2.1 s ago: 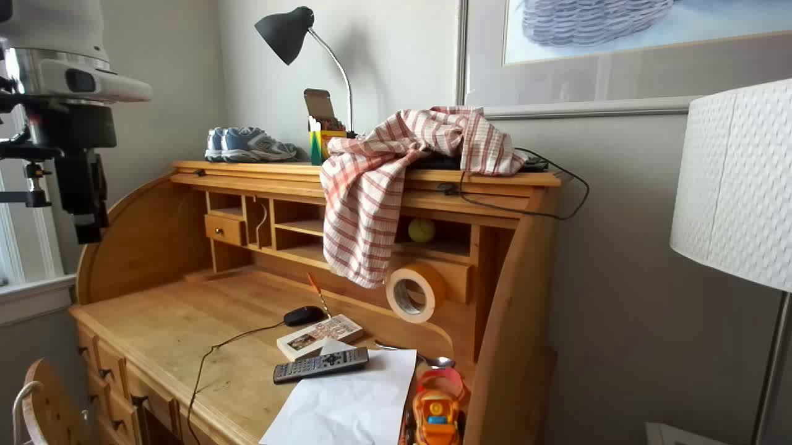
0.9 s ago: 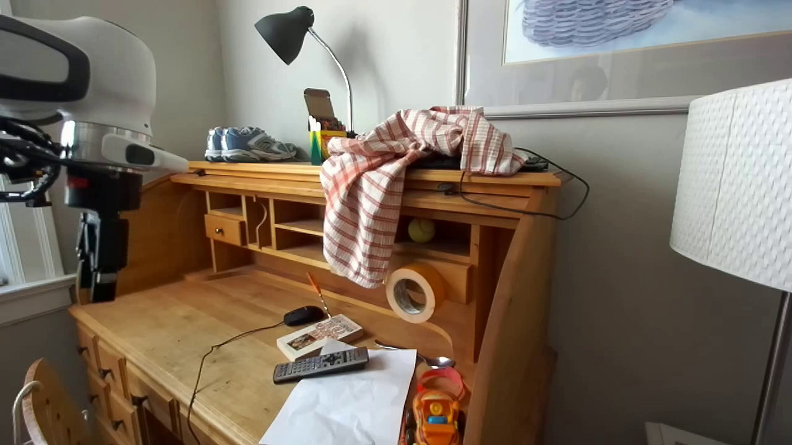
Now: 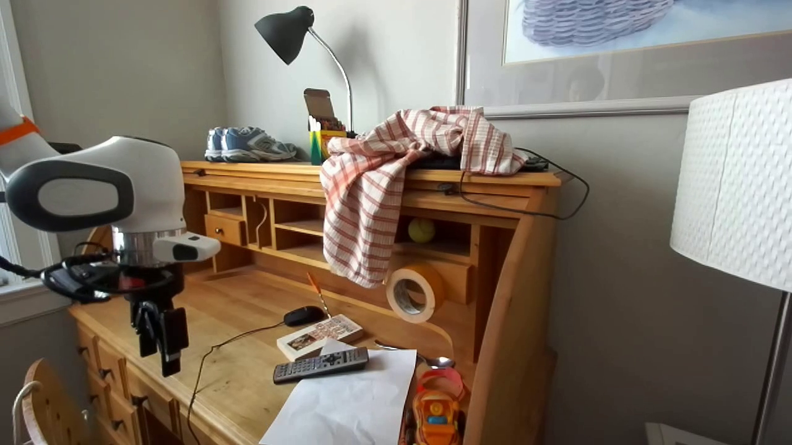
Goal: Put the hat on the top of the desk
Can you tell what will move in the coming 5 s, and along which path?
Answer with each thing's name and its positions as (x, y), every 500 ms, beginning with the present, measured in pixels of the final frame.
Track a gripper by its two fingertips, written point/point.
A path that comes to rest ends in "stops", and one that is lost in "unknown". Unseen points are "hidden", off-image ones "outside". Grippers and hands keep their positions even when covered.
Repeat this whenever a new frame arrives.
gripper: (173, 371)/(150, 355) (133, 436)/(117, 406) outside/(107, 423) outside outside outside outside outside outside outside outside

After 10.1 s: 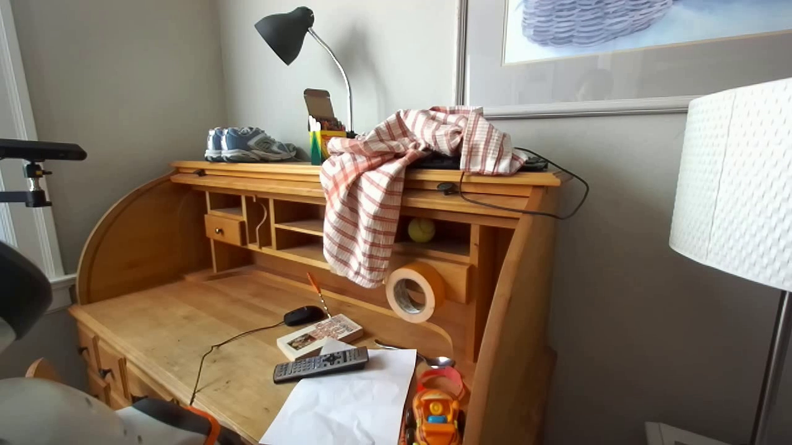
tan straw hat: hidden hidden hidden hidden hidden hidden (198, 440) (208, 427) (247, 368) (288, 266) (264, 203)
gripper: outside outside outside outside outside outside (209, 443)/(210, 439) (227, 423)/(228, 419) (274, 325)/(273, 322) (274, 226)/(272, 225) (245, 176)/(243, 175)

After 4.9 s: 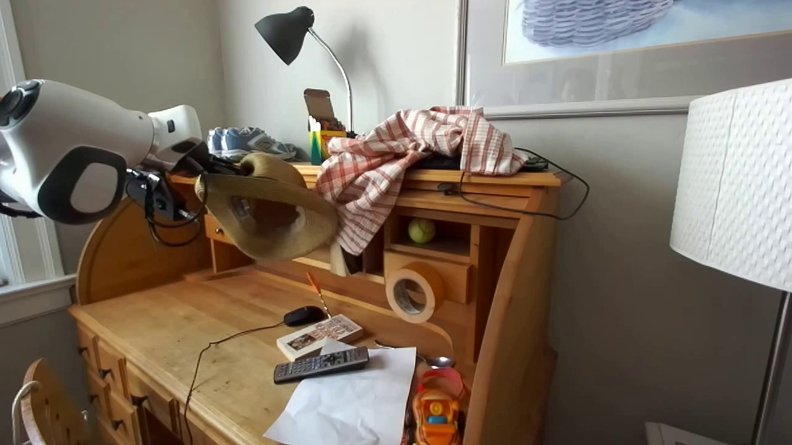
tan straw hat: (267, 209) (241, 161) (214, 116) (222, 71) (239, 74) (251, 25) (275, 6) (297, 2) (297, 1) hidden hidden
red and white striped towel: (398, 166) (400, 156) (394, 172) (393, 181) stops
gripper: (249, 180)/(248, 179) (218, 138)/(216, 138) (184, 86)/(181, 86) (203, 40)/(200, 39) (212, 43)/(209, 42) outside outside outside outside outside outside

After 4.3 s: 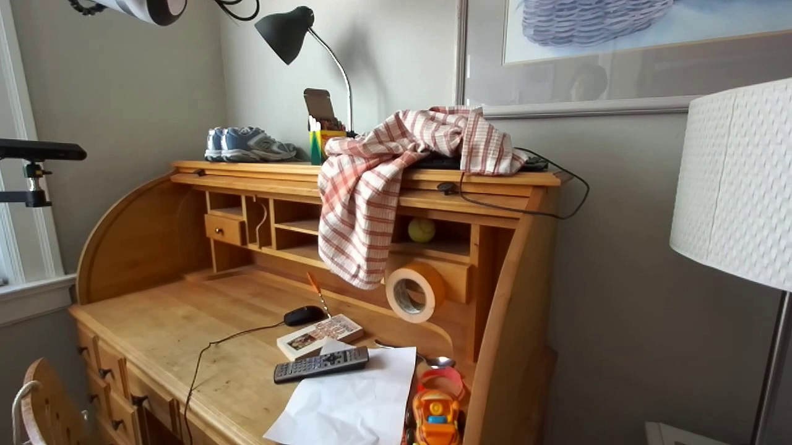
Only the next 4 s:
tan straw hat: hidden hidden hidden (303, 10) (300, 25) (300, 41) stops

